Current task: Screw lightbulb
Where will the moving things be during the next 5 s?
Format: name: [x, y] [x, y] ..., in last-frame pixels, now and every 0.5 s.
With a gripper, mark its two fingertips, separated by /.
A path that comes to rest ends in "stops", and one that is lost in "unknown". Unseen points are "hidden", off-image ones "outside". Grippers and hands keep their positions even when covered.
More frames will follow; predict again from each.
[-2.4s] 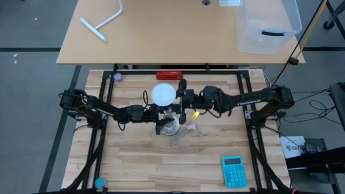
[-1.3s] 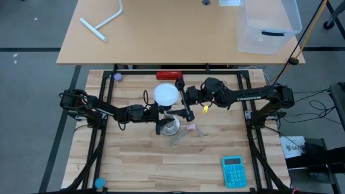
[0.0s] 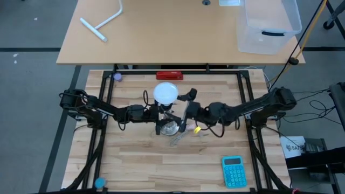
robot's right gripper: [165, 111]/[171, 96] [157, 106]/[164, 93] [160, 102]/[162, 97] [159, 105]/[159, 99] [163, 110]/[160, 104] [163, 112]/[160, 103] [167, 113]/[163, 99] [172, 100]/[171, 86] [186, 104]/[187, 90] [188, 110]/[190, 97] [169, 108]/[174, 95]

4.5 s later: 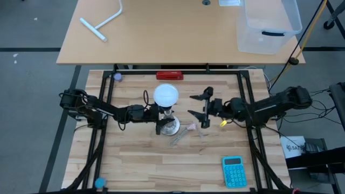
robot's right gripper: [188, 110]/[190, 97] [169, 108]/[174, 95] [160, 107]/[166, 95] [163, 103]/[166, 96] [163, 105]/[166, 98] [163, 106]/[165, 98] [163, 108]/[163, 100] [165, 107]/[164, 98] [170, 109]/[168, 95] [174, 111]/[171, 98] [171, 110]/[171, 96]

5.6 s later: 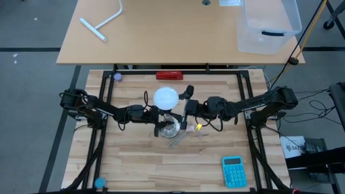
robot's right gripper: [165, 110]/[168, 96] [163, 107]/[167, 94] [162, 106]/[163, 96] [163, 106]/[162, 99] [165, 104]/[163, 97] [166, 108]/[163, 96] [165, 111]/[161, 99] [168, 111]/[163, 102] [170, 111]/[163, 100] [177, 104]/[172, 92] [169, 113]/[168, 100]

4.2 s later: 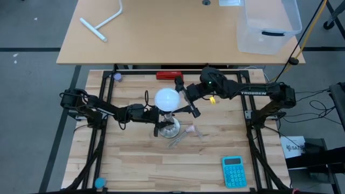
robot's right gripper: [171, 111]/[165, 99] [176, 109]/[172, 97] [164, 111]/[166, 98] [155, 106]/[159, 94] [155, 107]/[155, 101] [160, 108]/[158, 103] [163, 114]/[158, 106] [179, 108]/[174, 94] [174, 114]/[174, 99] [167, 112]/[172, 97] [166, 108]/[171, 93]

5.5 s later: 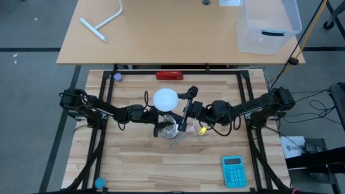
white light bulb: [165, 100] [165, 101] [163, 103] [165, 103] [168, 103] [171, 105] [170, 105] [167, 103] stops
robot's right gripper: [165, 109]/[170, 94] [158, 110]/[163, 95] [156, 107]/[160, 96] [158, 109]/[159, 101] [162, 111]/[159, 103] [166, 115]/[162, 108] [168, 119]/[161, 107] [166, 111]/[161, 96] [172, 113]/[168, 98] [176, 118]/[176, 103] [183, 118]/[186, 104]

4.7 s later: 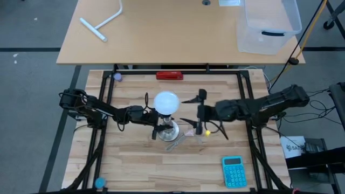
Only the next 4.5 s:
white light bulb: [166, 103] [166, 103] [165, 101] [165, 98] [164, 96] [163, 99] [163, 101] [165, 105] [168, 107] [169, 108]
robot's left gripper: [173, 123]/[172, 130] [173, 120]/[173, 127] [173, 118]/[173, 125] [172, 112]/[174, 119] [172, 112]/[174, 119] [172, 113]/[174, 120] [173, 119]/[173, 126] [173, 125]/[172, 132] stops
robot's right gripper: [179, 118]/[181, 103] [179, 120]/[182, 106] [162, 116]/[168, 102] [158, 104]/[167, 92] [157, 99]/[163, 90] [158, 101]/[161, 94] [157, 105]/[157, 97] [161, 114]/[158, 107] [164, 117]/[160, 109] [165, 118]/[160, 110]

